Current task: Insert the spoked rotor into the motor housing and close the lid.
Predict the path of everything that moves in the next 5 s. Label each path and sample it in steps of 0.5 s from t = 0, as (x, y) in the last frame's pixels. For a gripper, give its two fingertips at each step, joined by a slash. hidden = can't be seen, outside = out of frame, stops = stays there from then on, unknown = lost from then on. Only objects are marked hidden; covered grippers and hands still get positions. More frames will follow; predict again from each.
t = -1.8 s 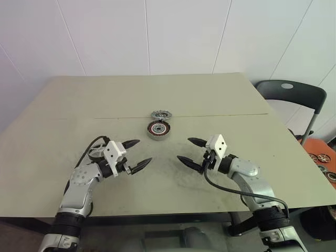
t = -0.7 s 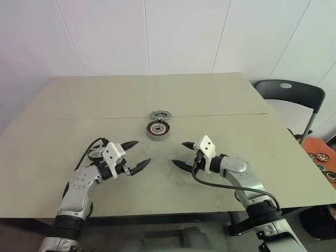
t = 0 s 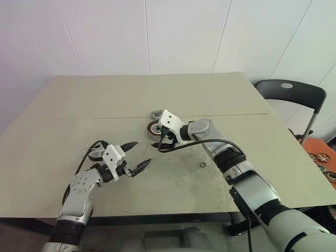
round motor housing with copper coils: (159, 130) (155, 130) (154, 131) (154, 131) (156, 131) (157, 130) (156, 140) (158, 156) (157, 163) stops
gray motor lid: (161, 115) (158, 115) (157, 115) (157, 115) (161, 117) (165, 119) (161, 125) (160, 137) (159, 143) stops
left gripper: (138, 142)/(151, 159) (139, 143)/(153, 159) (136, 143)/(151, 159) (134, 143)/(150, 158) (134, 142)/(150, 157) (135, 141)/(151, 156) (132, 143)/(147, 159) (132, 147)/(146, 163) (133, 154)/(146, 172) (134, 158)/(145, 176) (135, 157)/(146, 175)
right gripper: (160, 129)/(151, 144) (158, 131)/(152, 145) (155, 131)/(151, 145) (153, 132)/(150, 143) (152, 132)/(149, 139) (153, 132)/(150, 139) (154, 144)/(151, 150) (157, 161)/(155, 166) (155, 169)/(154, 175) (168, 155)/(166, 162) (192, 138)/(188, 146)

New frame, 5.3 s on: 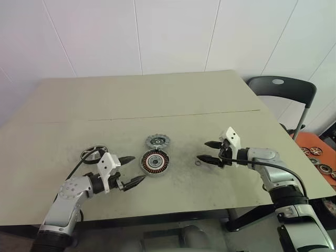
small metal ring: (198, 163) (198, 162) (198, 162) (189, 158) (158, 152) (155, 160) stops
right gripper: (204, 143)/(196, 156) (199, 151)/(194, 162) (197, 156)/(195, 162) (187, 154)/(186, 159) (157, 148)/(156, 154) (154, 156)/(153, 161) (154, 156)/(152, 162) (153, 156)/(151, 162) (153, 155)/(151, 162) (151, 152)/(148, 164) (151, 154)/(150, 159)

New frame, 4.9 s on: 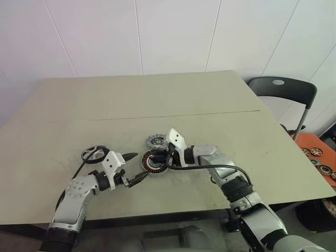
spoked rotor: (94, 154) (94, 154) (95, 154) (95, 154) (92, 155) (82, 155) (83, 152) (123, 138) (148, 143) (156, 150) (157, 152)
left gripper: (138, 153)/(149, 172) (138, 153)/(149, 171) (135, 155)/(146, 169) (119, 161)/(133, 161) (104, 149)/(110, 146) (89, 146)/(93, 147) (86, 146)/(88, 149) (125, 135)/(127, 137) (149, 141)/(150, 143) (157, 147)/(158, 150) (157, 150)/(157, 152)
right gripper: (151, 153)/(150, 159) (151, 157)/(151, 160) (153, 150)/(152, 153) (155, 139)/(155, 141) (169, 122)/(169, 124) (169, 121)/(169, 123) (169, 120)/(169, 122) (187, 139)/(187, 141) (190, 149)/(190, 151) (188, 152)/(188, 153) (187, 152)/(187, 153)

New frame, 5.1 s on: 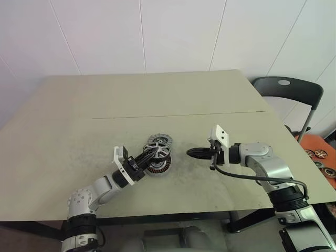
spoked rotor: (156, 152) (157, 158) stops
left gripper: (156, 150)/(157, 153) (160, 149)/(159, 155) (166, 156)/(164, 162) (170, 157)/(168, 163) (166, 156)/(163, 161) (164, 130)/(162, 134) (140, 129)/(146, 132) (136, 164)/(138, 166) (140, 161)/(142, 162) (143, 157)/(145, 159) (145, 149)/(147, 151)
right gripper: (186, 152)/(186, 153) (185, 152)/(185, 153) (182, 152)/(182, 154) (181, 151)/(181, 152) (180, 151)/(180, 153) (178, 152)/(178, 153) (178, 152)/(178, 154) (179, 153)/(179, 155) (179, 153)/(179, 155) (177, 153)/(177, 154) (171, 152)/(171, 154)

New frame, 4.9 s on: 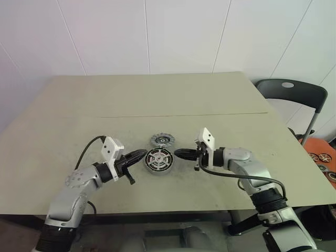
round motor housing with copper coils: (159, 162) (159, 162) (159, 162) (158, 162) (158, 162) (156, 162) (153, 161) (152, 161) (155, 160) (149, 156) (152, 150)
gray motor lid: (163, 140) (162, 141) (162, 141) (162, 141) (162, 141) (158, 141) (153, 141) (152, 140) (161, 140) (161, 139) (169, 136)
spoked rotor: (159, 159) (159, 160) (159, 160) (158, 160) (158, 160) (156, 159) (153, 159) (152, 159) (155, 158) (149, 154) (152, 148)
left gripper: (145, 150)/(148, 152) (141, 145)/(143, 147) (140, 153)/(142, 154) (141, 155)/(143, 156) (141, 154)/(142, 156) (141, 152)/(143, 154) (141, 153)/(143, 154) (141, 153)/(143, 154) (142, 153)/(144, 155) (140, 156)/(142, 157) (132, 157)/(134, 159)
right gripper: (174, 152)/(174, 153) (155, 155)/(155, 157) (160, 152)/(161, 156) (164, 147)/(168, 164) (164, 148)/(171, 171) (162, 150)/(168, 171) (162, 150)/(165, 169) (161, 152)/(165, 174) (160, 153)/(160, 171) (152, 152)/(150, 165) (158, 147)/(154, 160)

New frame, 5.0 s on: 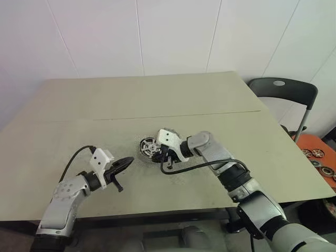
round motor housing with copper coils: (152, 150) (153, 150) (154, 150) (154, 150) (157, 148) (159, 152) (160, 159) stops
gray motor lid: (169, 136) (172, 138) (173, 138) (174, 138) (184, 145) (186, 158) (187, 165) (187, 164) (187, 163) (187, 163) (188, 159)
spoked rotor: (152, 148) (153, 148) (154, 148) (154, 148) (157, 145) (159, 150) (160, 157) stops
left gripper: (132, 157)/(134, 159) (134, 157)/(135, 159) (135, 157)/(137, 159) (135, 157)/(137, 159) (136, 157)/(139, 159) (137, 159)/(139, 160) (137, 161)/(139, 162) (142, 161)/(144, 163) (147, 163)/(149, 165) (148, 164)/(150, 166) (146, 168)/(148, 170)
right gripper: (156, 147)/(152, 160) (184, 153)/(180, 163) (165, 142)/(163, 152) (164, 146)/(161, 162) (162, 145)/(160, 157) (162, 151)/(161, 166) (163, 160)/(162, 177) (173, 153)/(171, 158) (186, 171)/(187, 173) (188, 175)/(190, 179) (185, 161)/(188, 165)

